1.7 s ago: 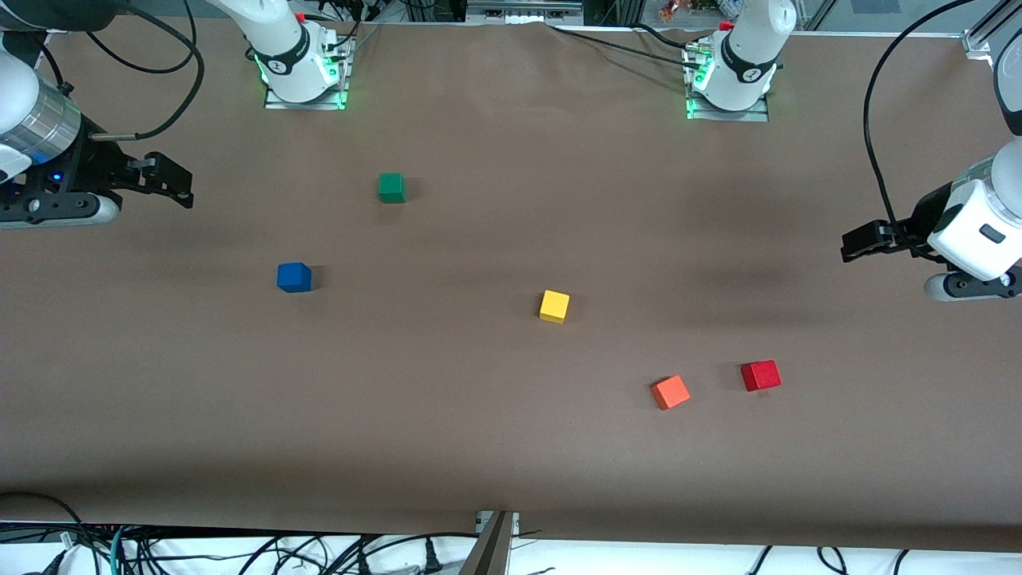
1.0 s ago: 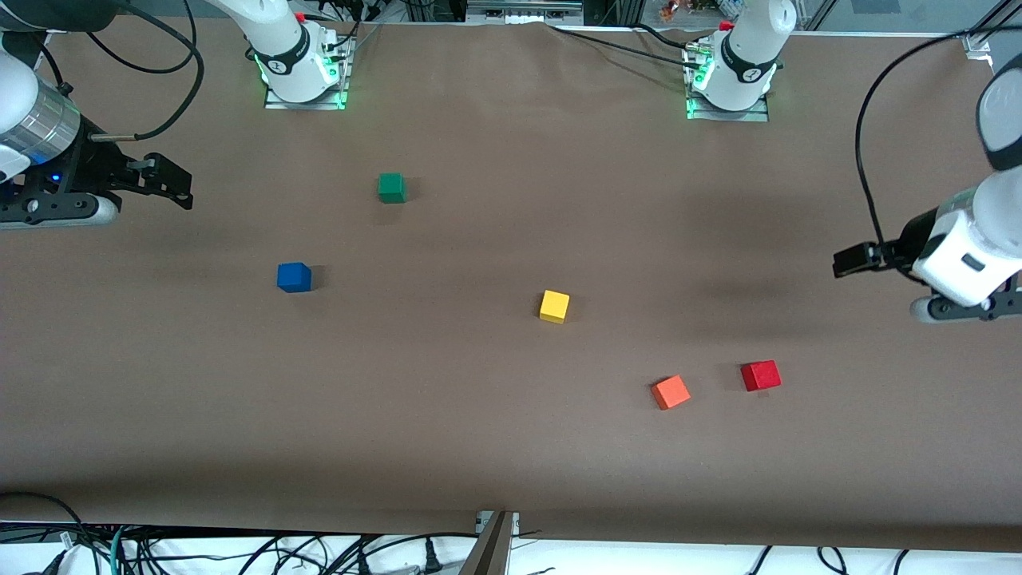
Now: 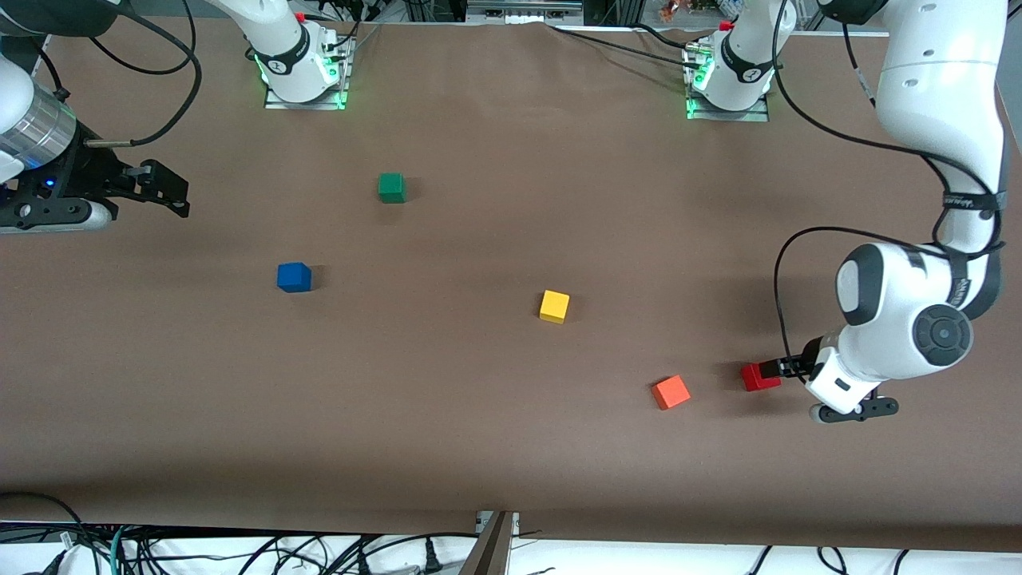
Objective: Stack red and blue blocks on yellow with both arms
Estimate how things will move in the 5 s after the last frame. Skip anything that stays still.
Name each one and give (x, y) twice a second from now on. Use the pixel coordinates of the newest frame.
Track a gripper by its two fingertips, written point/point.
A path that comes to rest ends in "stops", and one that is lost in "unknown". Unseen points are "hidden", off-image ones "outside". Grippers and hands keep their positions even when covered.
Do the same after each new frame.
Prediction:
red block: (760, 375) (760, 375) (759, 376) (753, 378) (697, 362) (589, 316) (560, 302) stops
robot's left gripper: (763, 374)/(808, 368) (749, 379)/(788, 370) (748, 378)/(778, 370) (747, 380)/(770, 375) (699, 364)/(727, 364) (571, 308)/(599, 315) (546, 292)/(571, 301) stops
robot's right gripper: (119, 215)/(184, 212) (118, 228)/(184, 226) (122, 234)/(187, 232) (136, 245)/(200, 243) (175, 269)/(233, 265) (210, 282)/(259, 277) (246, 283)/(289, 280) (264, 276)/(305, 275) (270, 276)/(305, 276) stops

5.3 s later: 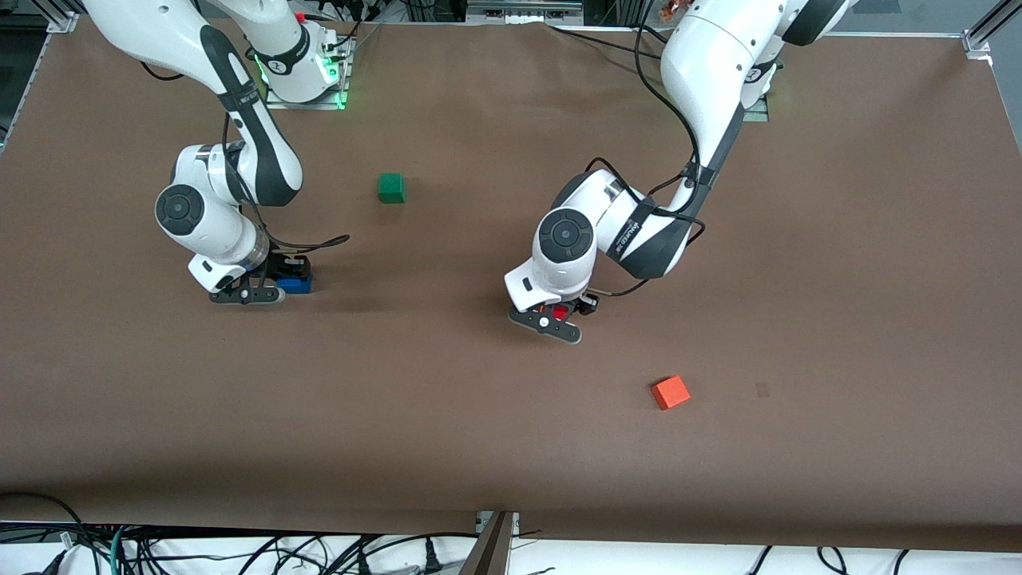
blue block: (294, 280) (313, 286) (337, 290) (353, 295) (354, 295) (378, 291) (458, 284) (546, 284) (555, 284) stops
robot's left gripper: (545, 300)/(569, 309) (545, 299)/(569, 307) (545, 296)/(569, 305) (545, 292)/(569, 301) (539, 291)/(568, 302) (541, 280)/(585, 295) (710, 326)/(768, 326) (851, 320)/(908, 306) (872, 308)/(929, 295) (869, 276)/(928, 266) (860, 250)/(919, 240)
robot's right gripper: (278, 278)/(302, 278) (294, 285)/(319, 286) (322, 288)/(349, 291) (336, 293)/(363, 296) (336, 292)/(363, 296) (344, 289)/(370, 294) (443, 274)/(468, 285) (541, 274)/(564, 287) (545, 270)/(569, 282) (541, 276)/(564, 287) (541, 281)/(564, 292)

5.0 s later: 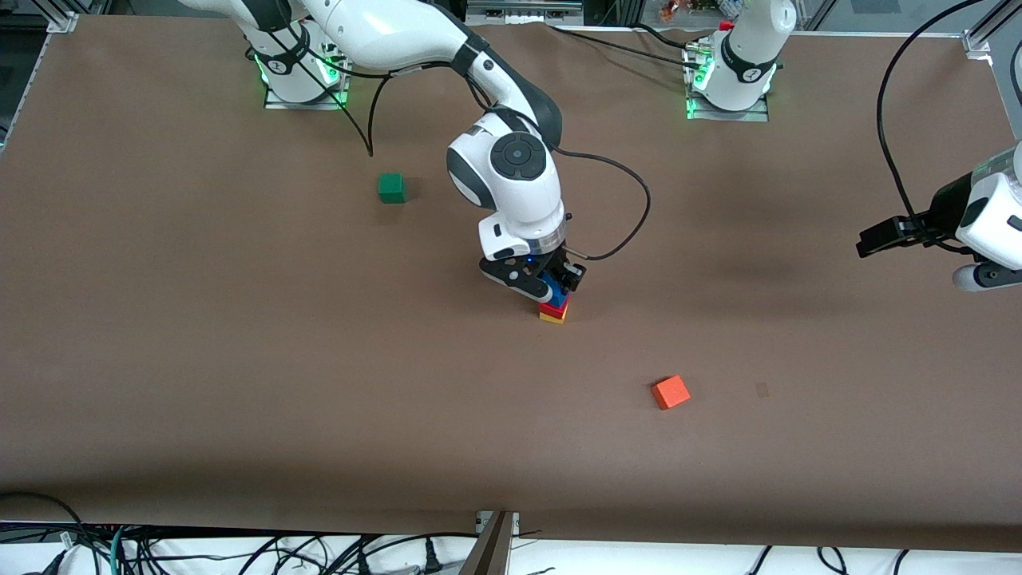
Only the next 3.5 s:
robot's right gripper: (541, 280)/(564, 291) (537, 281)/(566, 295) (534, 280)/(569, 297) (535, 286)/(570, 303) (529, 285)/(566, 303) (460, 285)/(510, 303) (331, 249)/(386, 262) (163, 199)/(223, 200)

